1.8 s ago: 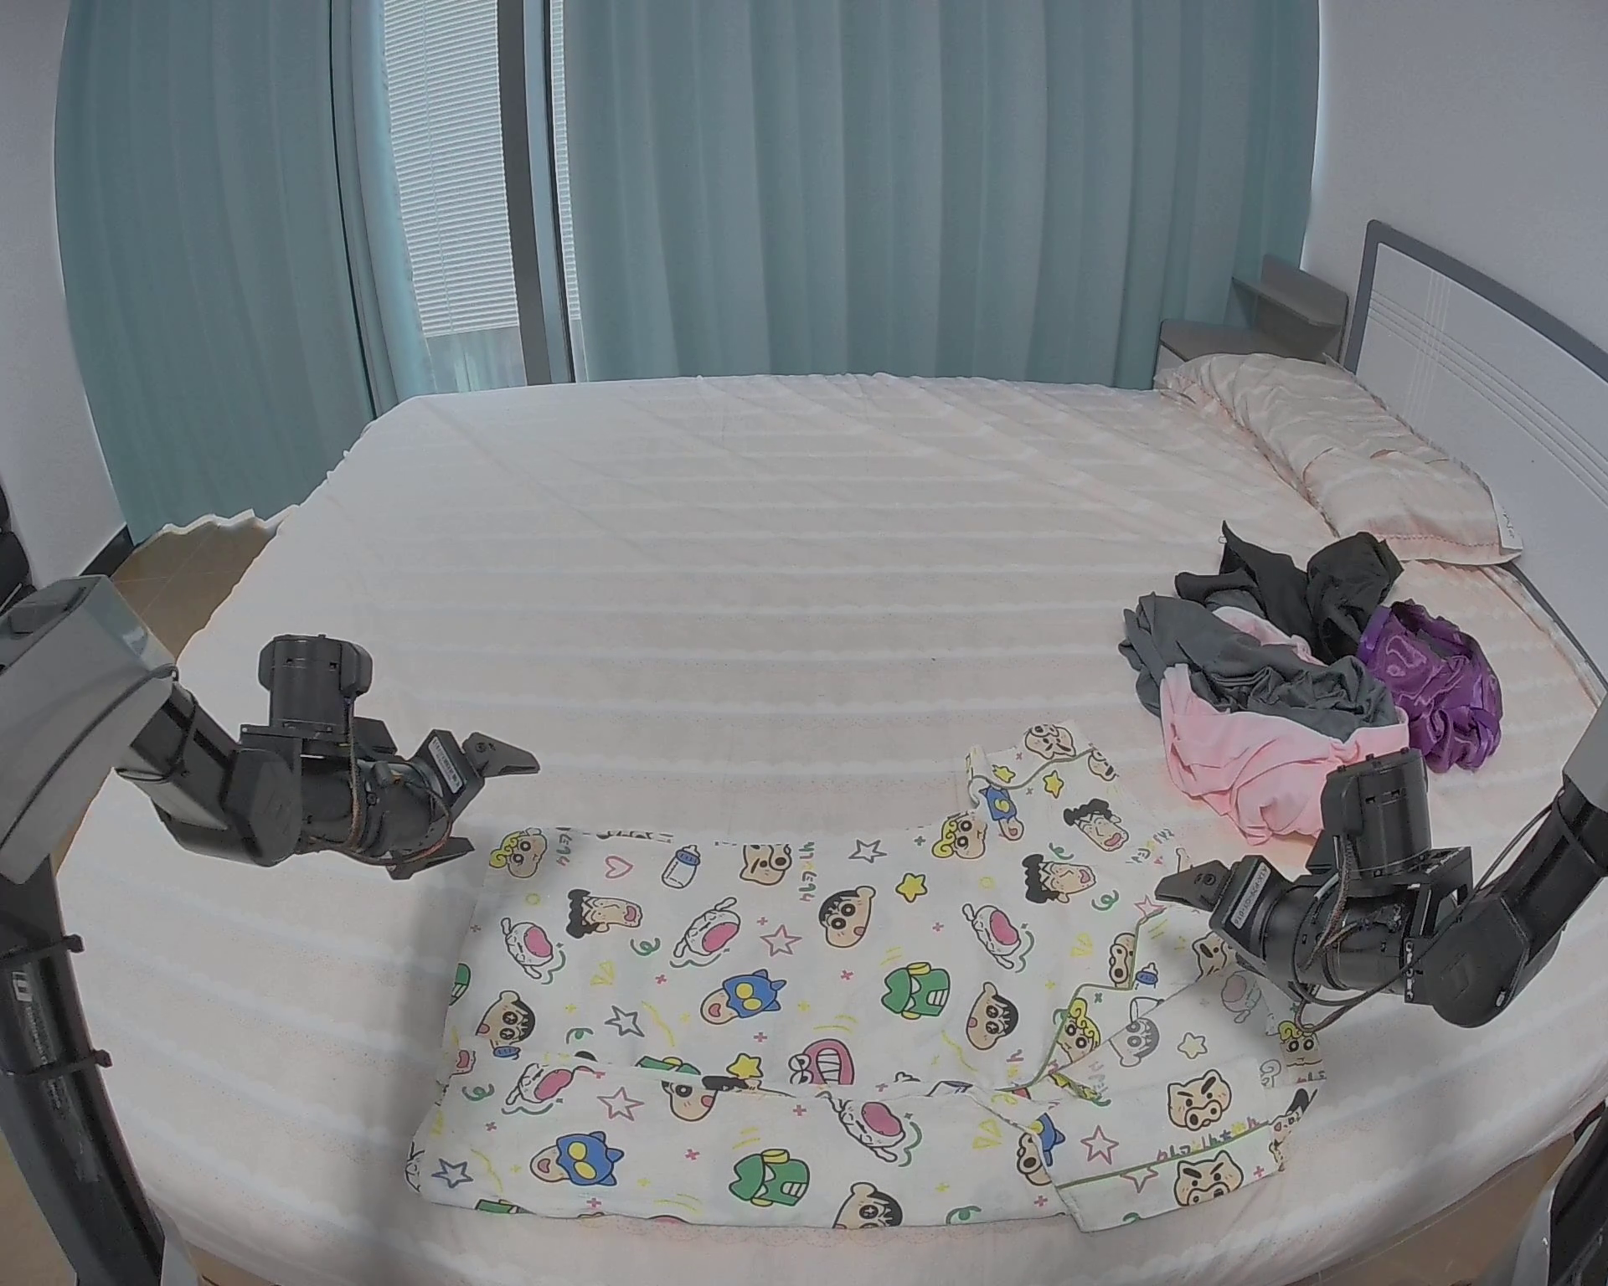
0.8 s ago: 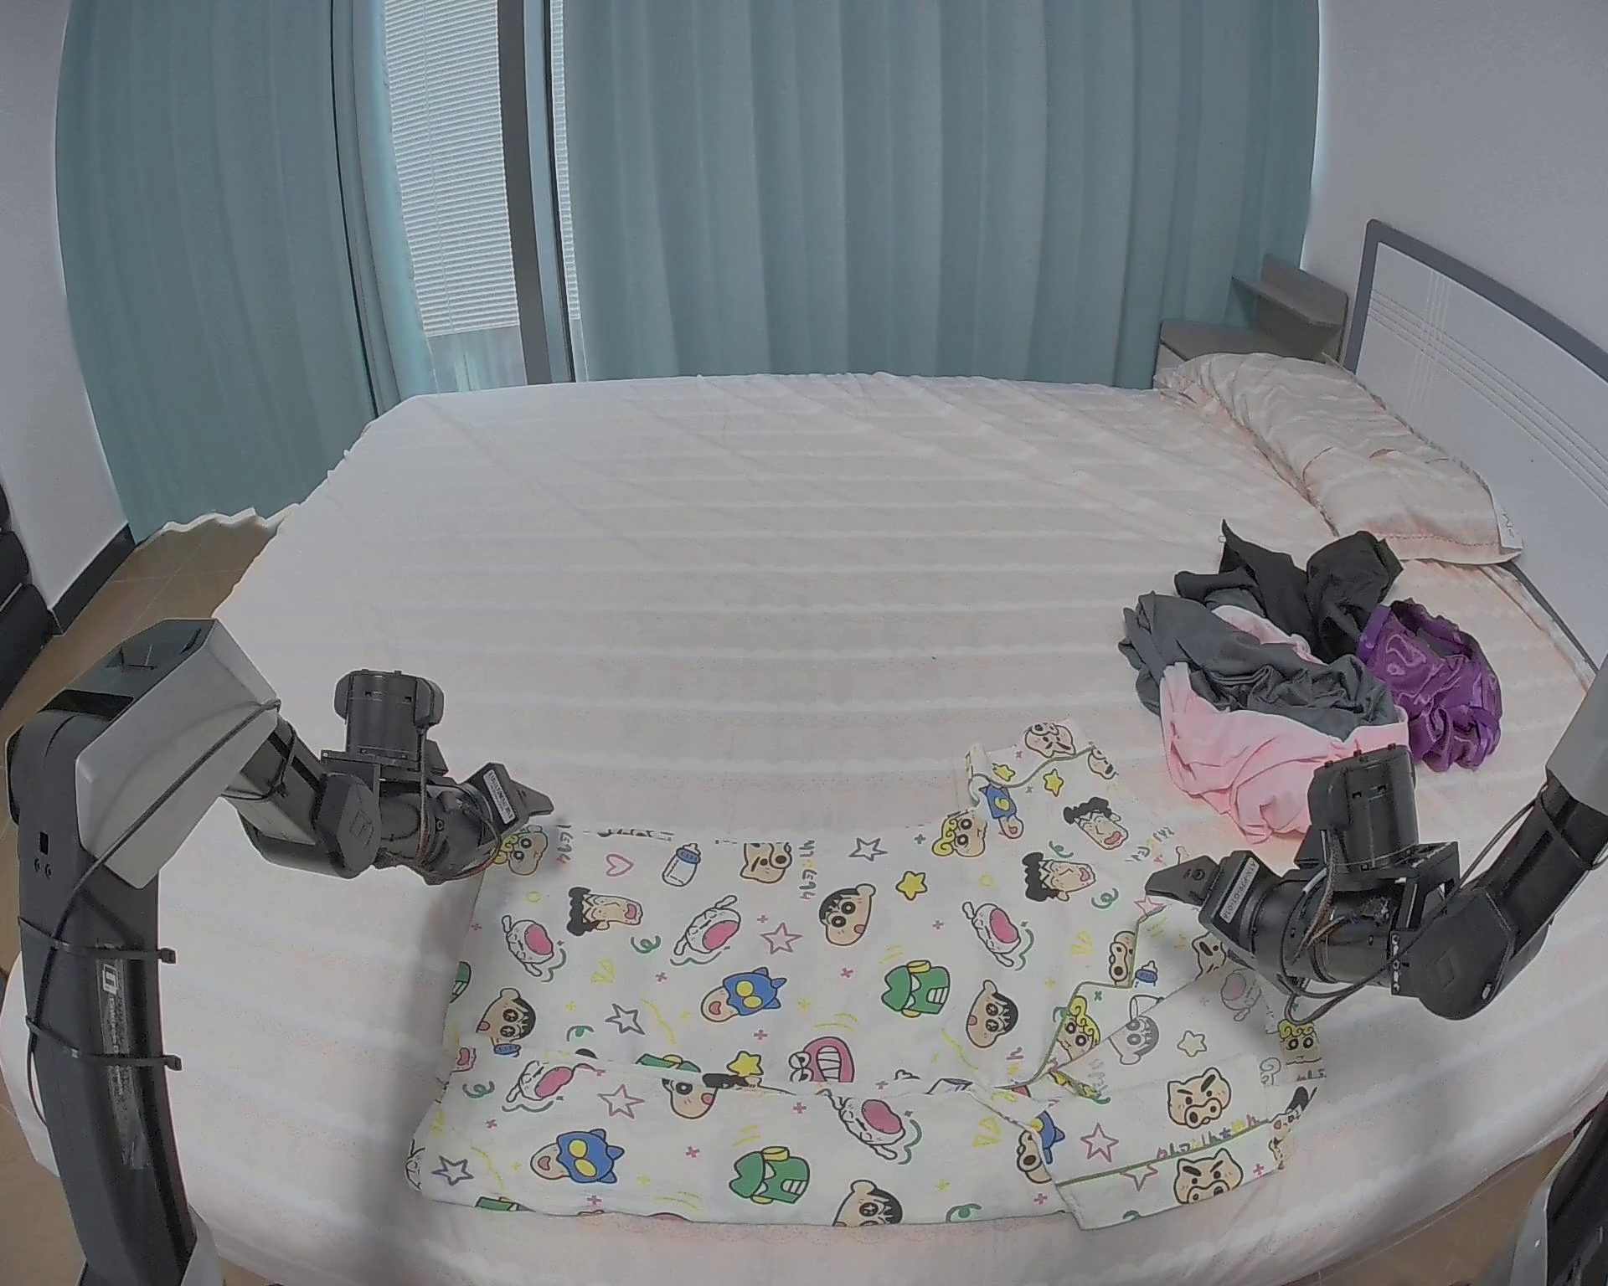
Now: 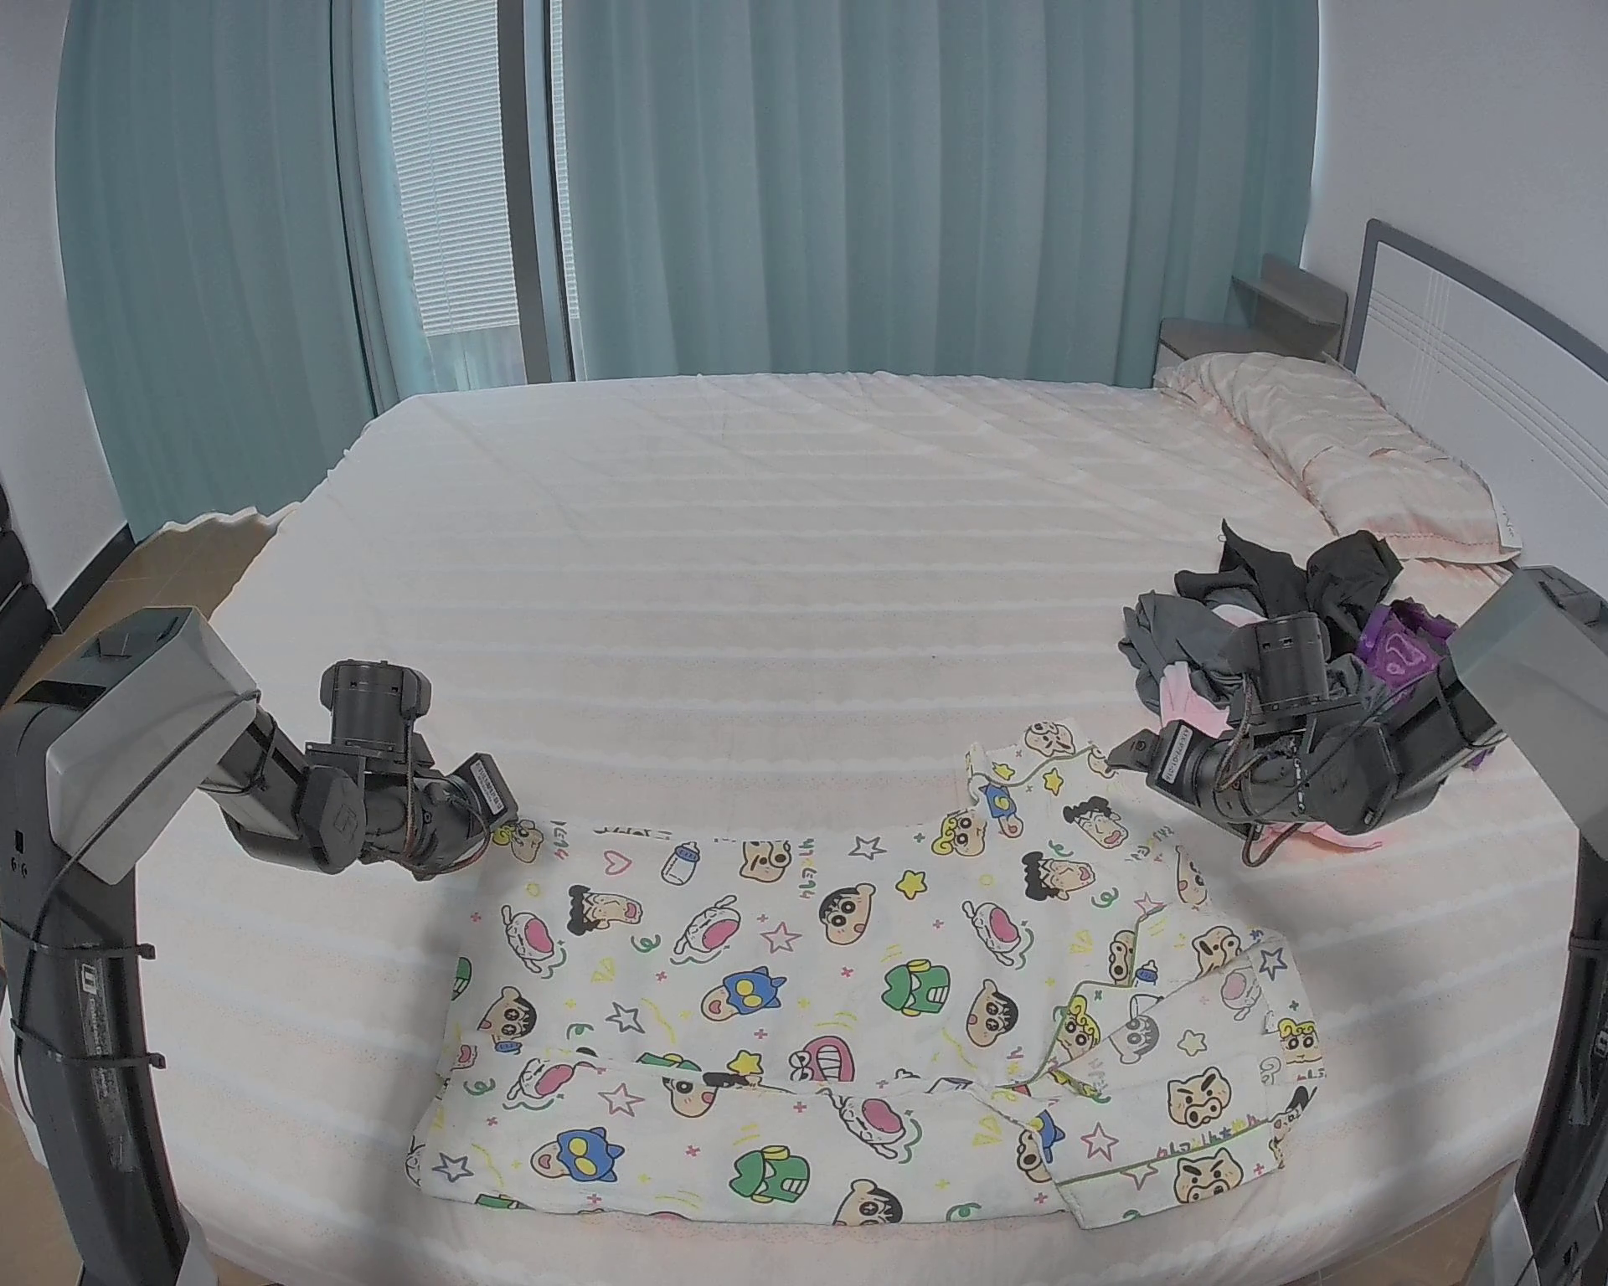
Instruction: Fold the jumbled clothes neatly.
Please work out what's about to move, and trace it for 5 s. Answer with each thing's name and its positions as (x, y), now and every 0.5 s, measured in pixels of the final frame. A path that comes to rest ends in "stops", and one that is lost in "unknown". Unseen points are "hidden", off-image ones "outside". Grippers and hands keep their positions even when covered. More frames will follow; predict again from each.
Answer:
white cartoon-print pajama shirt: (877, 1015) (877, 1015) (876, 1013) (873, 1008) (871, 1001) (869, 994) (869, 994) (866, 1002) (862, 1021) (864, 1050) (864, 1068)
robot's left gripper: (500, 821) (497, 822) (497, 823) (497, 809) (480, 784) (478, 785) (480, 788) (469, 793) (449, 826) (435, 908) (442, 979)
robot's right gripper: (1172, 786) (1138, 789) (1106, 797) (1117, 792) (1149, 763) (1157, 749) (1165, 762) (1166, 770) (1198, 797) (1223, 884) (1234, 983)

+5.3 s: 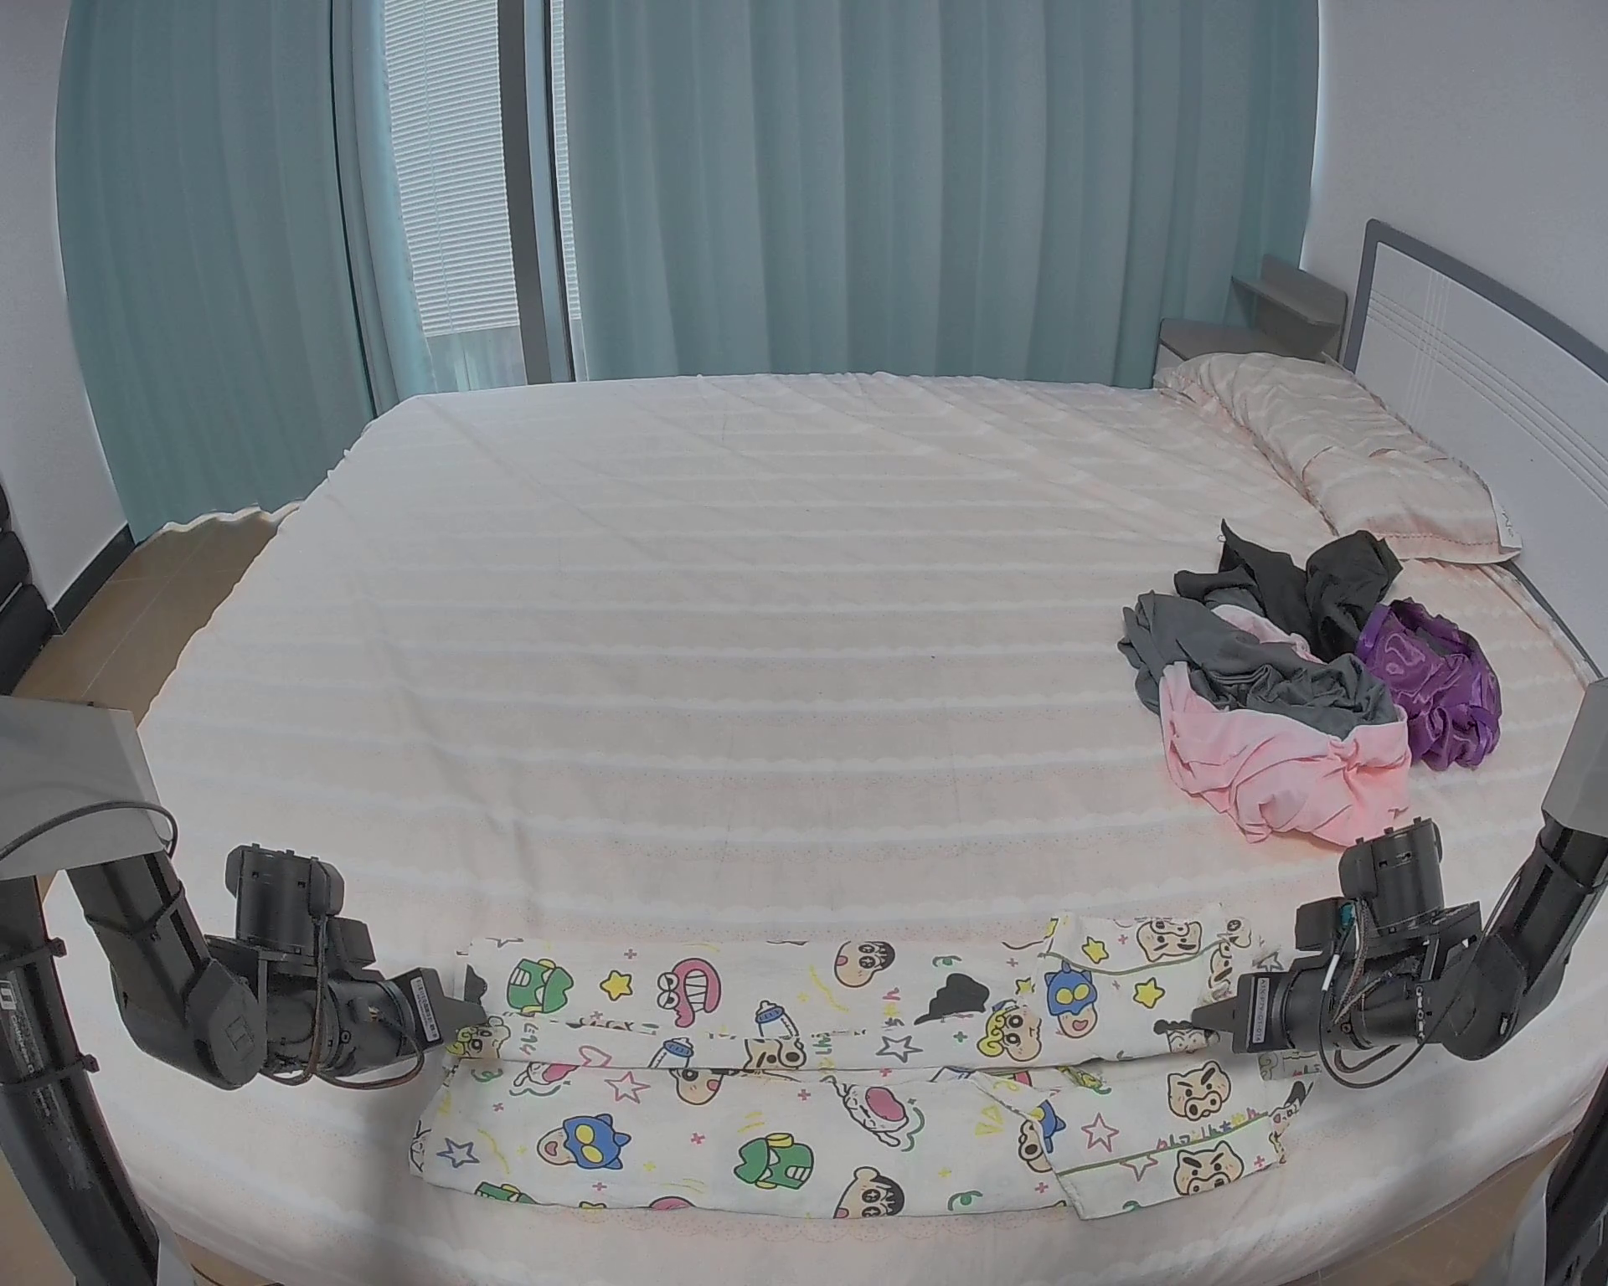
robot's left gripper: (447, 1021) (421, 1025) (408, 1018) (408, 1022) (407, 1023) (400, 998) (389, 978) (434, 1019) (464, 983) (522, 1040) (544, 1056)
robot's right gripper: (1235, 1013) (1253, 1012) (1234, 979) (1239, 1004) (1259, 996) (1221, 913) (1195, 955) (1206, 935) stops

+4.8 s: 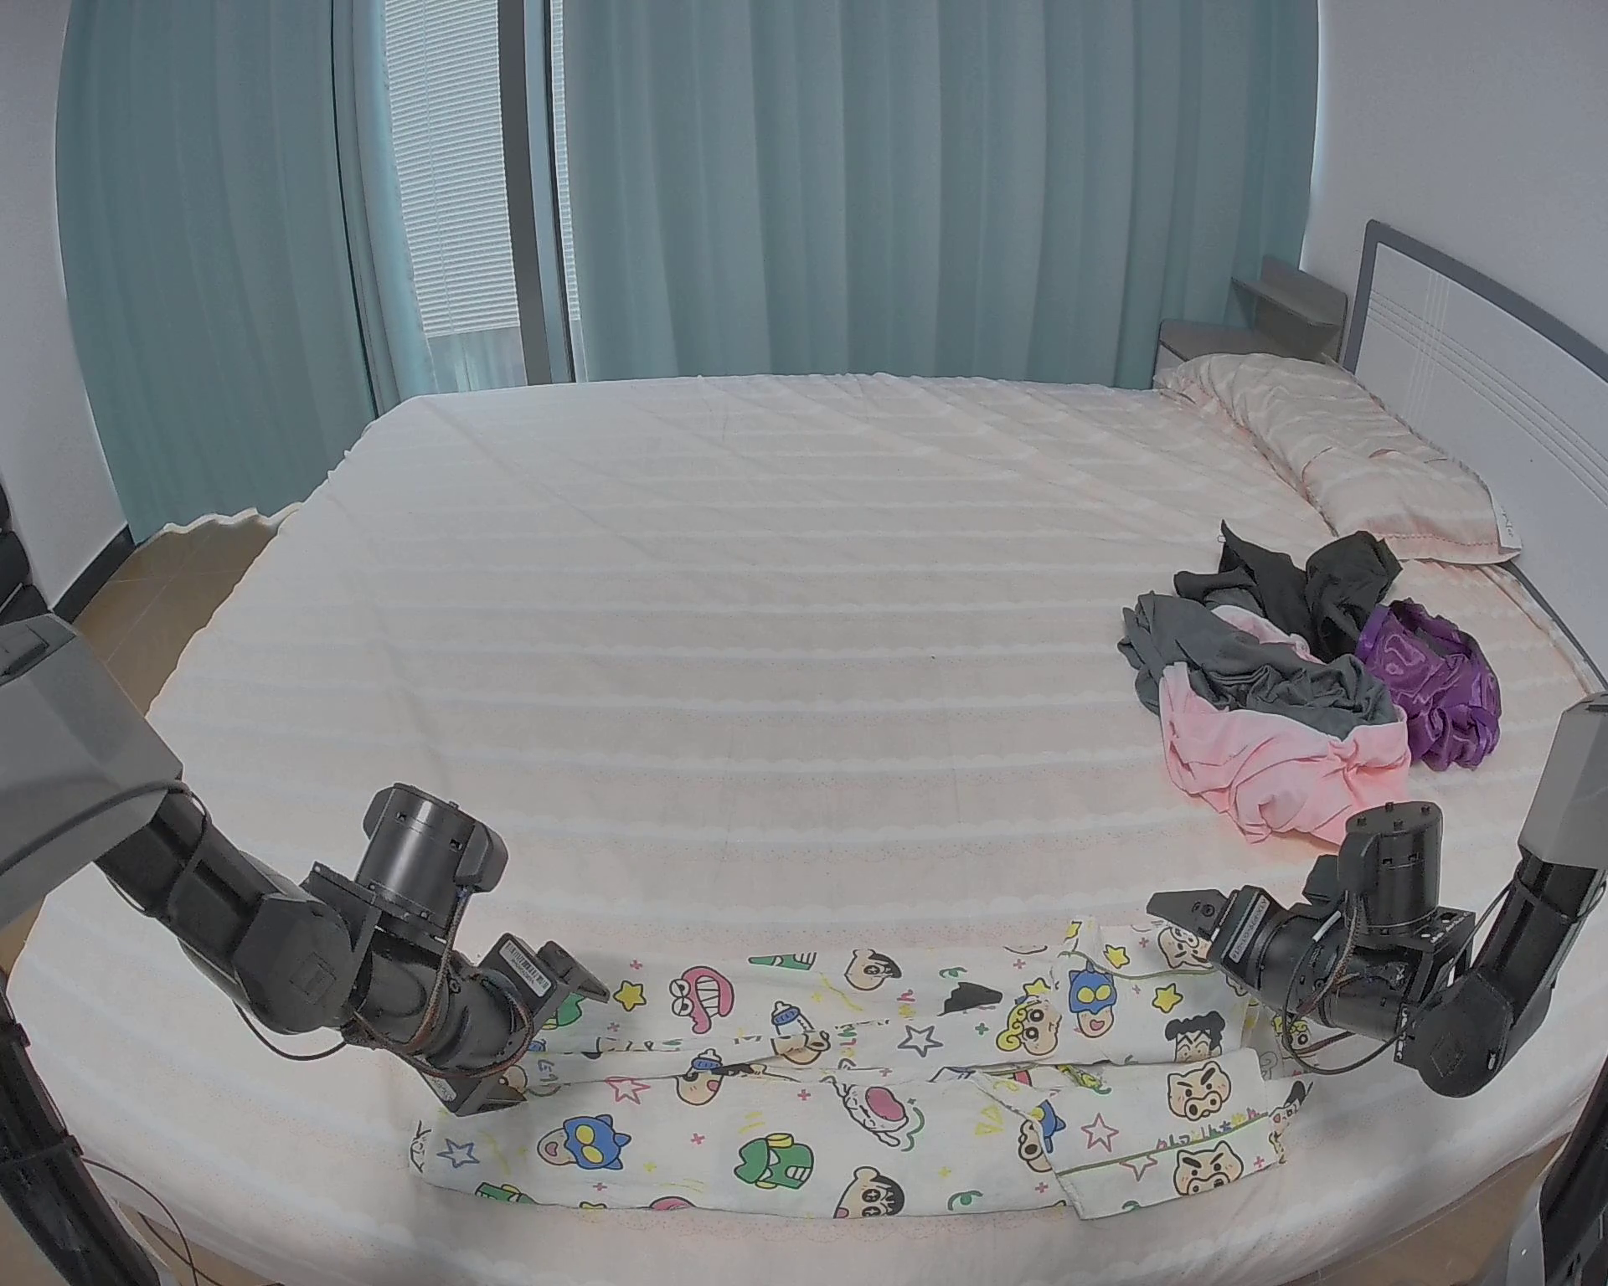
robot's left gripper: (544, 1042) (545, 1053) (532, 1068) (542, 994) (541, 941) (535, 859) (534, 868) (492, 981) (501, 1028) (462, 960) (471, 917)
robot's right gripper: (1213, 938) (1214, 939) (1214, 942) (1192, 930) (1177, 985) (1155, 971) stops

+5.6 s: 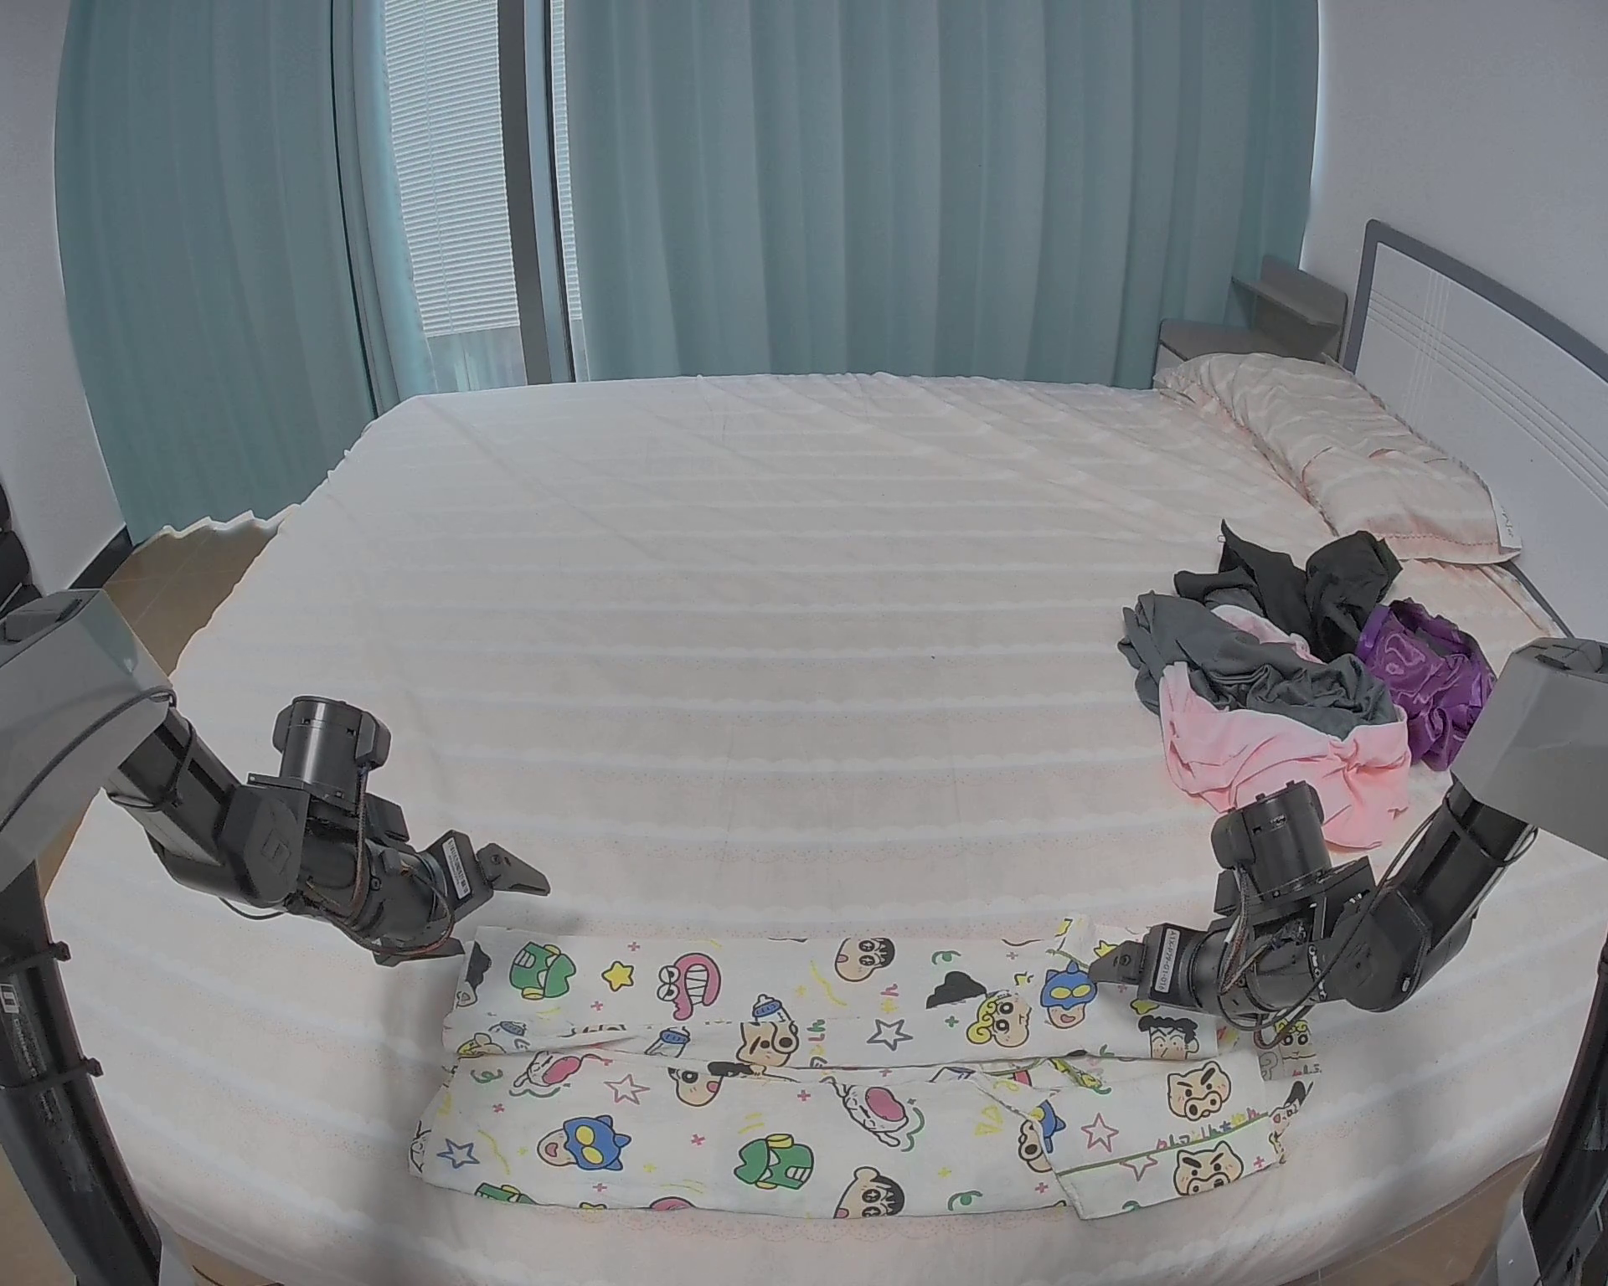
robot's left gripper: (481, 915) (482, 915) (451, 882) (459, 872) (456, 894) (449, 920) (448, 913) (443, 914) (441, 957) (470, 980) (488, 1005)
robot's right gripper: (1163, 981) (1163, 980) (1165, 979) (1166, 972) (1202, 952) (1238, 1008) (1212, 997) (1233, 996) (1247, 988) (1255, 978) (1255, 976)

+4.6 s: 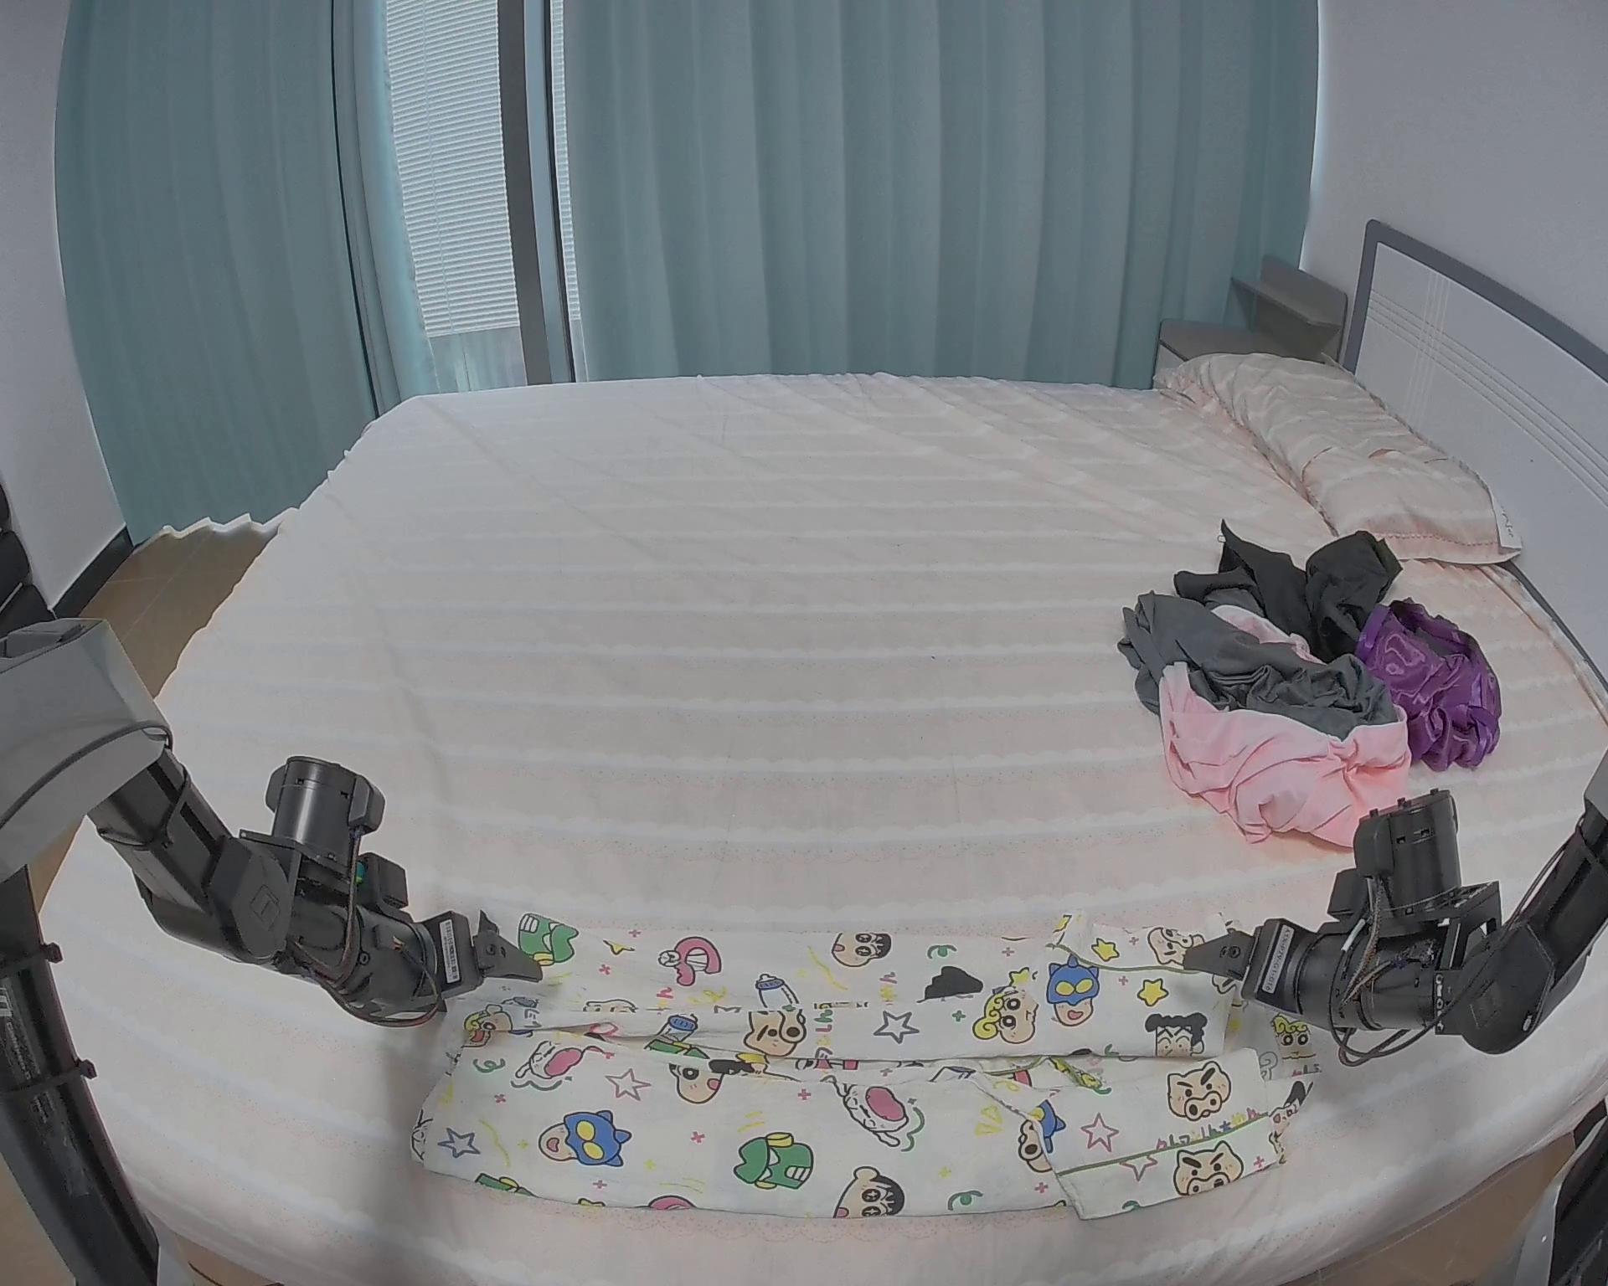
white cartoon-print pajama shirt: (864, 1062) (863, 1062) (861, 1062) (858, 1062) (857, 1063) (857, 1065) (855, 1066) (835, 1067) (745, 1055) (702, 1045) (770, 1051)
robot's left gripper: (471, 984) (495, 1010) (493, 1012) (464, 987) (474, 1004) (499, 1017) (514, 1028) (456, 998) (349, 941) (288, 881) (530, 913)
robot's right gripper: (1255, 977) (1255, 976) (1256, 975) (1265, 960) (1266, 958) (1267, 955) (1268, 954) (1273, 949) (1277, 943) (1282, 936) (1284, 932)

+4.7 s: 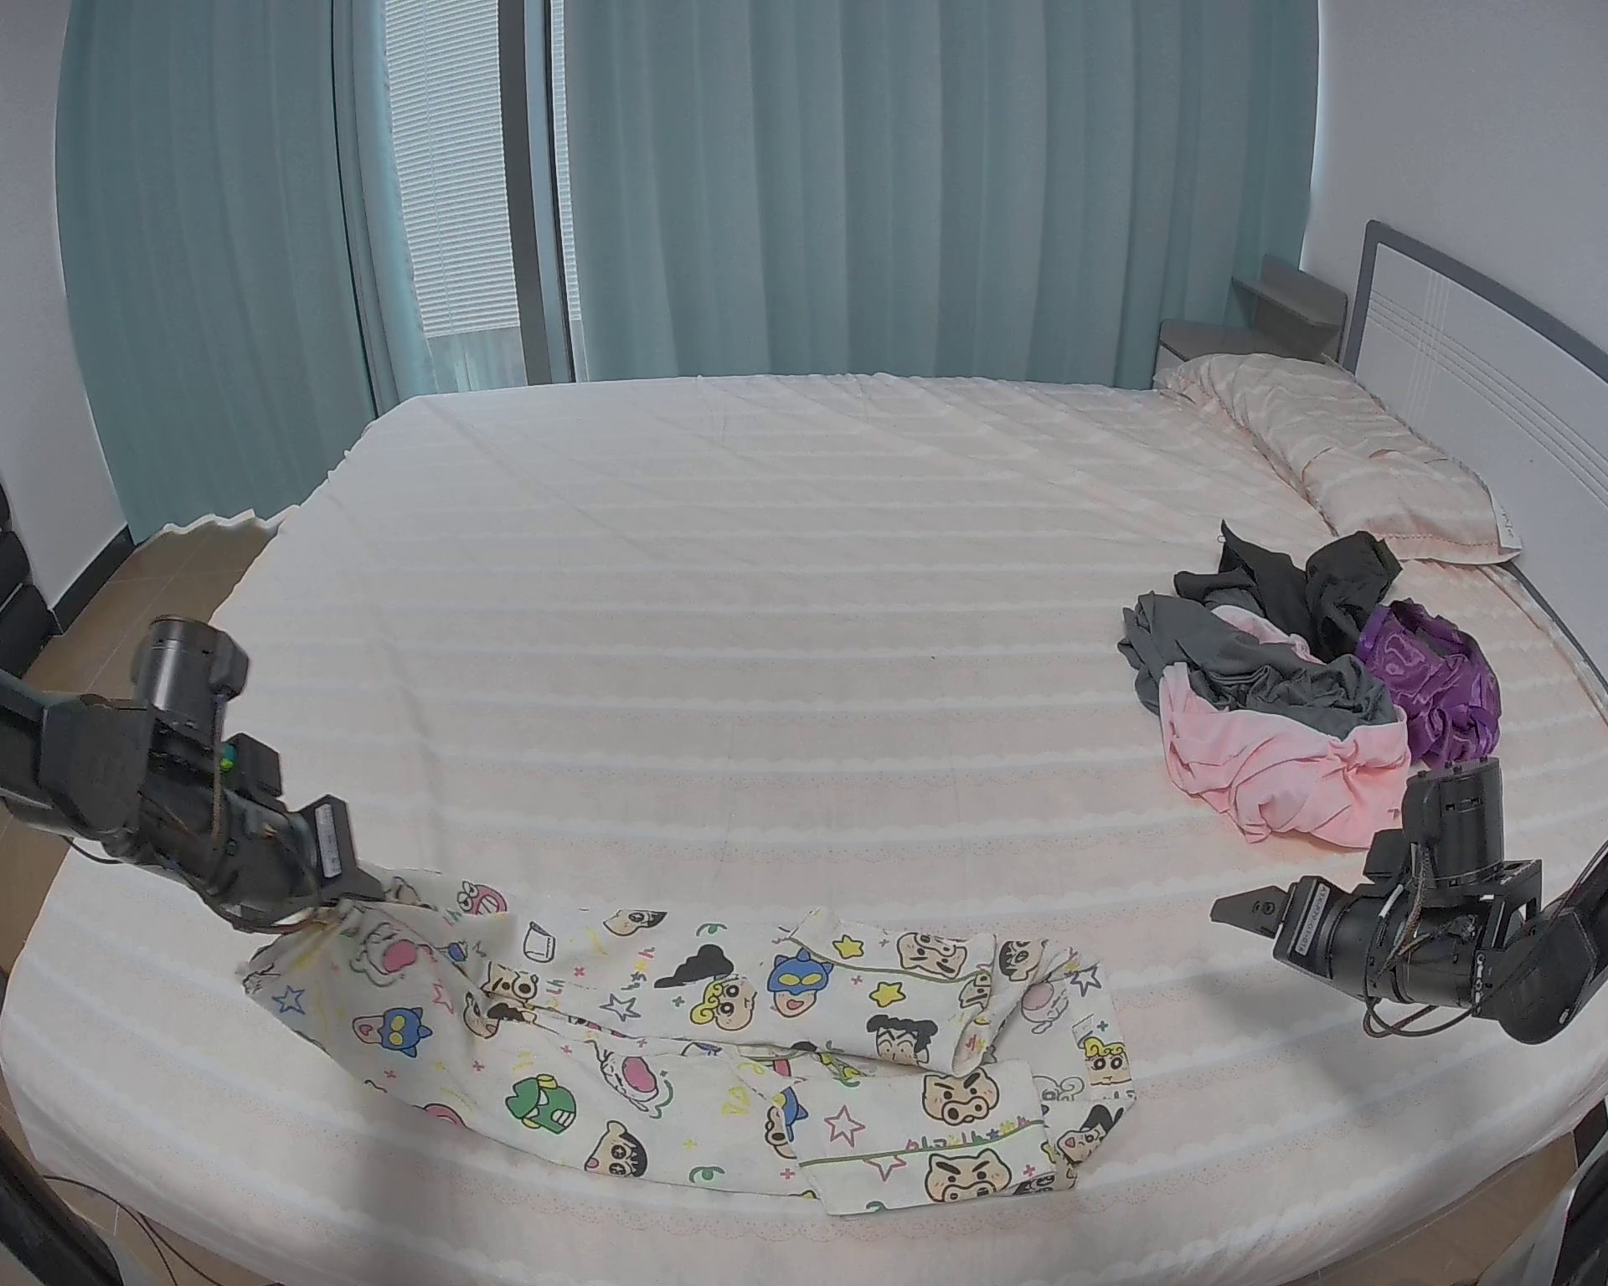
white cartoon-print pajama shirt: (701, 1042) (817, 1057) (882, 1052) (887, 1050) (888, 1054) (889, 1057) (889, 1038) (889, 1018) (953, 1008) (1003, 1015) (1009, 1026)
robot's left gripper: (354, 890) (690, 906) (913, 877) (960, 860) (976, 893) (937, 931) (663, 1050) (574, 1019) (550, 1009) stops
robot's right gripper: (1282, 935) (1284, 931) (1285, 930) (1287, 926) (1286, 928) (1285, 930) (1280, 947) (1233, 977) (1084, 890) (1007, 916) (1058, 968)

